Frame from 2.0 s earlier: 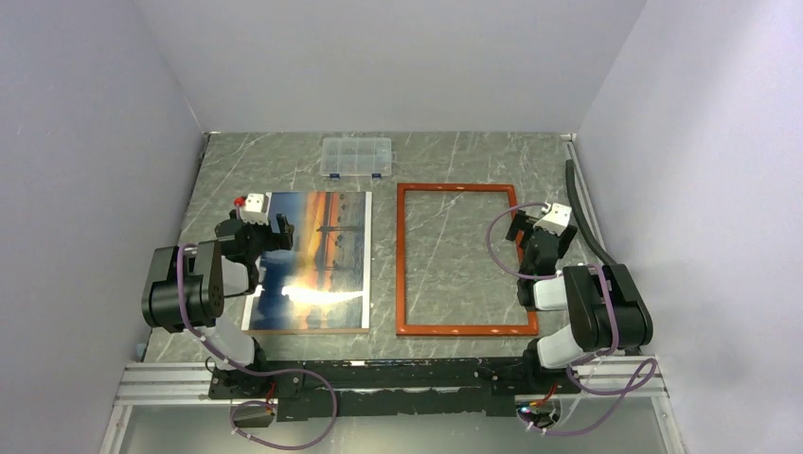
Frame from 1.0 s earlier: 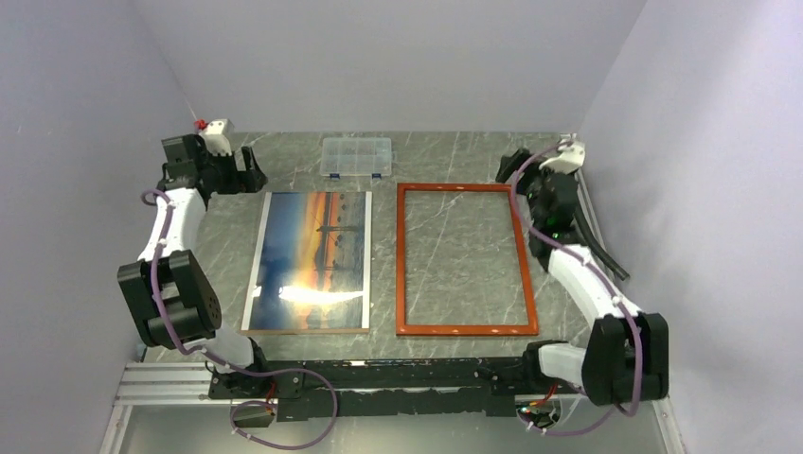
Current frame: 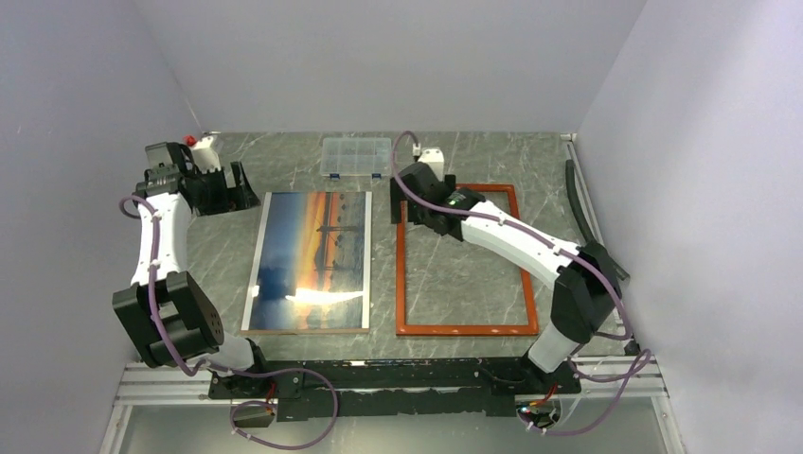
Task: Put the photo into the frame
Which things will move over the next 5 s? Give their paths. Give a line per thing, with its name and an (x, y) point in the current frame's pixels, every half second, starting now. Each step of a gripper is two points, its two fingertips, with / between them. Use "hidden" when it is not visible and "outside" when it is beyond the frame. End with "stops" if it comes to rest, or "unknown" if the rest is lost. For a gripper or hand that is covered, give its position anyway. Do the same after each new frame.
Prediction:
wooden picture frame: (462, 258) (462, 258) (462, 258) (462, 258) (463, 258) (459, 251) (447, 248) (405, 238) (367, 230) (378, 234) (392, 233)
robot's left gripper: (230, 207)/(259, 202) (234, 226)/(264, 221) (237, 231)/(266, 225) (239, 236)/(269, 231) (240, 239)/(269, 234) (264, 243)/(293, 245) (268, 238)/(298, 241) (273, 218)/(301, 221) (294, 204)/(321, 210) (319, 201)/(345, 210) (353, 191)/(378, 205)
robot's right gripper: (400, 210)/(438, 209) (396, 235)/(432, 232) (396, 249)/(429, 245) (396, 255)/(425, 252) (397, 254)/(408, 253) (401, 247)/(408, 248) (386, 232)/(394, 234) (350, 218)/(357, 220) (328, 205)/(333, 209) (356, 200)/(359, 205) (383, 184)/(391, 203)

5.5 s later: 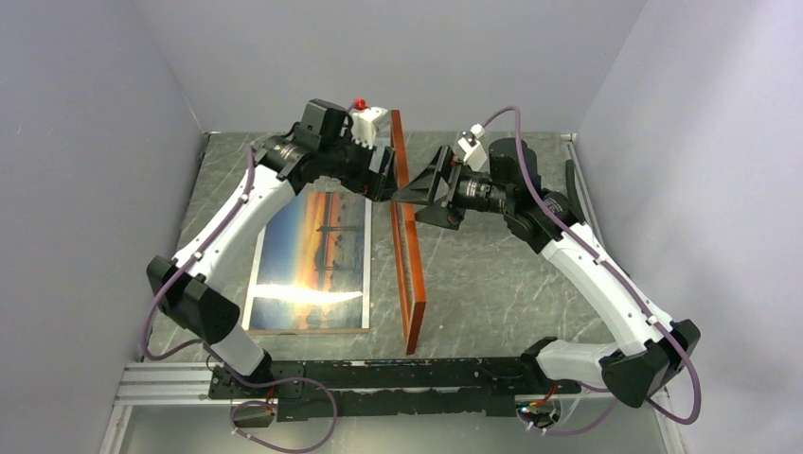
wooden picture frame: (406, 232) (432, 233) (447, 239) (445, 248) (442, 256) (442, 264) (442, 265) (443, 264) (453, 260) stops
robot's left gripper: (373, 181)/(399, 195) (367, 190)/(394, 205) (337, 209)/(366, 223) (317, 206)/(348, 220) (302, 201)/(335, 215) (295, 206)/(327, 220) (277, 206)/(310, 217) (266, 210)/(300, 220) (266, 211)/(299, 221) (251, 215)/(285, 222) (227, 224)/(261, 224)
robot's right gripper: (394, 196)/(414, 215) (418, 206)/(447, 216) (455, 222)/(479, 227) (475, 240)/(492, 241) (482, 234)/(497, 234) (496, 229)/(506, 230) (471, 231)/(495, 235) (493, 238)/(510, 241) (506, 228)/(516, 230) (482, 210)/(511, 222) (392, 240)/(427, 241)

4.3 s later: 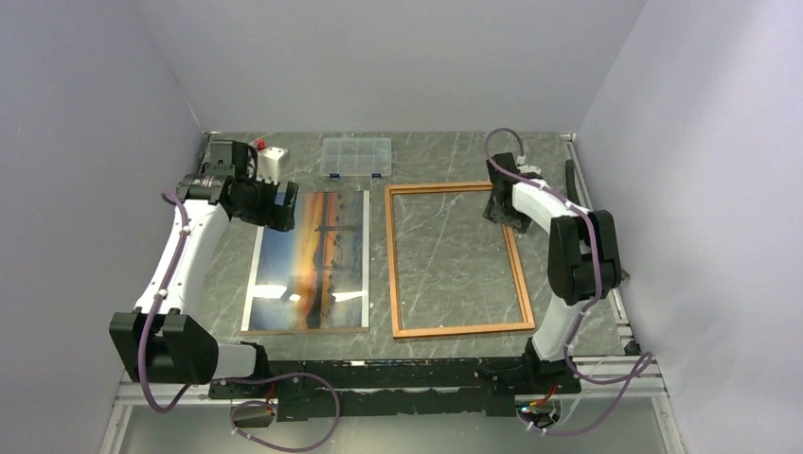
robot's left gripper: (260, 215)/(293, 225) (231, 218)/(265, 219) (222, 234)/(255, 234) (206, 248)/(239, 245) (208, 252)/(240, 250) (215, 255)/(246, 253) (221, 256)/(244, 255) (230, 262)/(246, 262) (234, 261)/(248, 261) stops
robot's right gripper: (497, 221)/(519, 230) (411, 224)/(447, 229) (372, 264)/(404, 261) (368, 261)/(397, 258) (382, 254)/(402, 253) (386, 241)/(407, 240) (356, 247)/(386, 246) (350, 258)/(378, 258) (343, 260)/(369, 262) stops

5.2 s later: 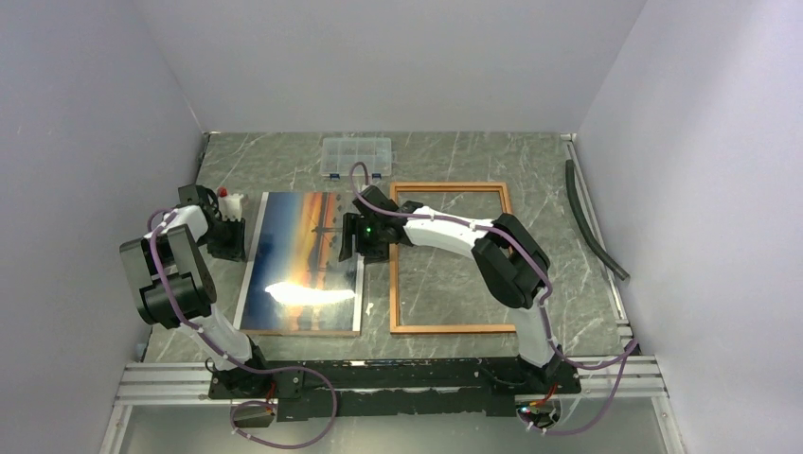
robot's left gripper: (240, 259)/(246, 259) (242, 259)/(246, 259) (236, 246)/(246, 246) (244, 246)/(252, 246) (254, 245)/(258, 245) stops
robot's right gripper: (340, 259)/(363, 262) (340, 255)/(365, 257) (353, 252)/(380, 254) (344, 247)/(370, 249) (342, 246)/(368, 249) (344, 247)/(369, 250) (341, 241)/(366, 245) (343, 244)/(369, 246) (347, 250)/(373, 252) (343, 242)/(369, 244) (327, 235)/(351, 240)

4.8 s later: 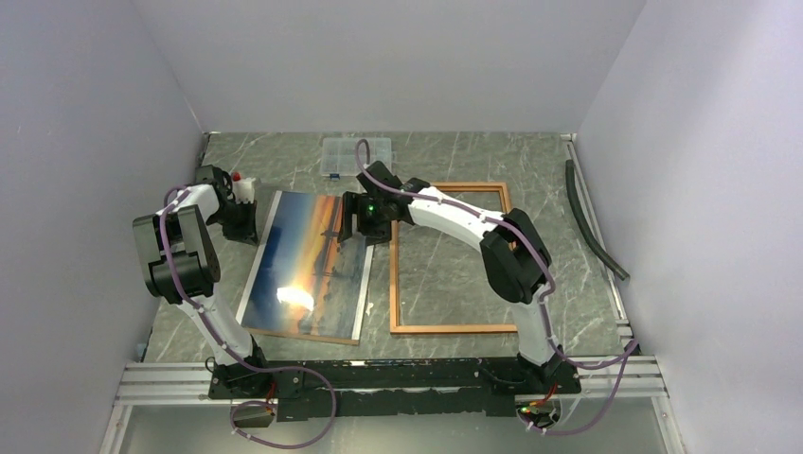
wooden picture frame: (455, 257) (455, 257) (455, 257) (455, 257) (455, 257) (455, 257) (455, 257) (455, 257) (453, 257) (443, 258) (420, 264)
sunset photo on backing board: (312, 266) (316, 267) (318, 267) (319, 267) (319, 267) (319, 267) (319, 267) (299, 266) (287, 266) stops
clear plastic sheet: (301, 258) (294, 253) (295, 248) (324, 226) (430, 214) (455, 219) (455, 223) (451, 226) (449, 227) (446, 231) (431, 233)
robot's left gripper: (259, 243)/(259, 243) (260, 244)/(260, 244) (261, 247)/(261, 247) (244, 220)/(257, 220) (319, 212)/(336, 222) (362, 229)/(376, 244) (363, 235)/(377, 252) (340, 229)/(353, 244) (351, 210)/(376, 229) (369, 241)/(390, 254) (348, 246)/(371, 258)
robot's right gripper: (338, 241)/(363, 244) (309, 224)/(329, 230) (323, 230)/(332, 233) (357, 202)/(357, 202) (479, 175)/(479, 175) (506, 190)/(507, 190) (503, 195)/(503, 196) (498, 201)/(499, 201) (497, 201)/(498, 201) (496, 209)/(496, 209) (477, 215)/(477, 215)

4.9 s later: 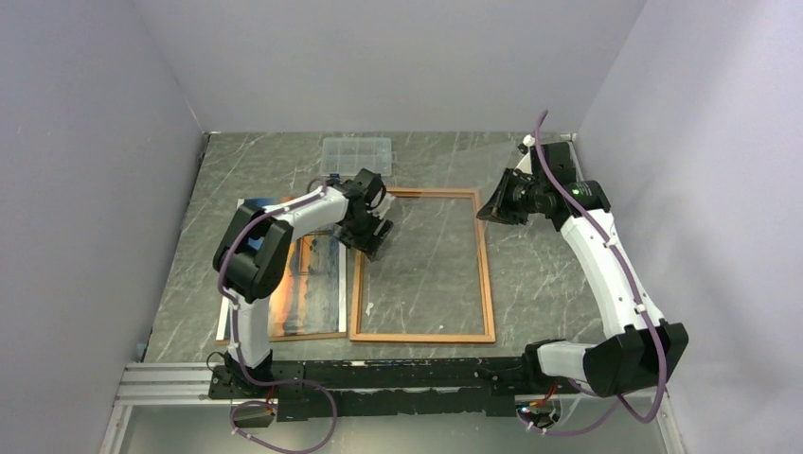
clear plastic sheet: (433, 235) (413, 220) (389, 170) (400, 244) (406, 255) (411, 259) stops
robot's left gripper: (351, 247)/(372, 259) (329, 209)/(355, 217) (278, 194)/(310, 197) (272, 212)/(303, 218) (286, 221)/(315, 230) stops
robot's right gripper: (479, 215)/(479, 215) (464, 191)/(464, 191) (446, 200)/(446, 200) (435, 233)/(435, 233) (443, 233)/(444, 233) (450, 231)/(450, 231) (454, 232)/(454, 232) (457, 234)/(457, 234) (458, 235)/(459, 236) stops

